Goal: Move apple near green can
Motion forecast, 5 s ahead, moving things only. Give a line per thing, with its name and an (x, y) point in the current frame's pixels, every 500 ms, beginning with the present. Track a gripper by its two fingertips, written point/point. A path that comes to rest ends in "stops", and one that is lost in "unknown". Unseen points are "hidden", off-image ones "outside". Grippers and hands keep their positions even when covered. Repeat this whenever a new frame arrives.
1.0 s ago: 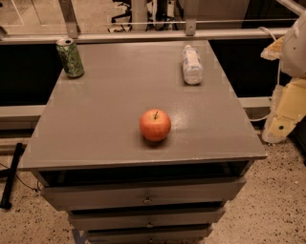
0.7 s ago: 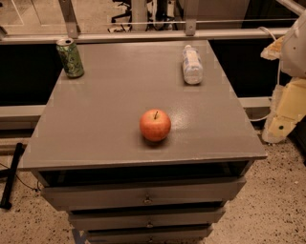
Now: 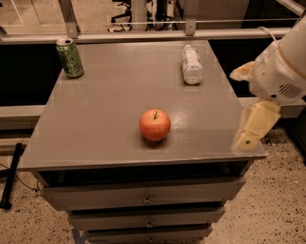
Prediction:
red apple: (155, 125) (155, 125) (155, 125) (155, 123) (155, 121) (155, 117) (153, 109) (151, 101) (142, 78) (124, 55) (109, 43)
robot gripper: (239, 149)/(231, 76) (200, 162)/(198, 92) (175, 159)/(176, 94) (166, 150)/(168, 98) (157, 142)/(160, 102) (150, 133)/(153, 102) (148, 125)/(152, 95) (146, 117)/(150, 87) (137, 93)/(142, 64) (120, 69)/(126, 43) (105, 57)/(109, 33)

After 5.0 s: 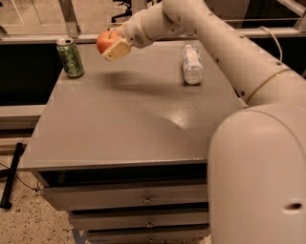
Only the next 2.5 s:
red apple: (109, 43) (97, 51) (93, 56) (93, 59) stops
robot gripper: (105, 57)/(109, 33) (94, 64)/(98, 42) (90, 68)/(94, 47) (89, 70)/(93, 50) (88, 73)/(92, 52) (89, 77)/(93, 50)

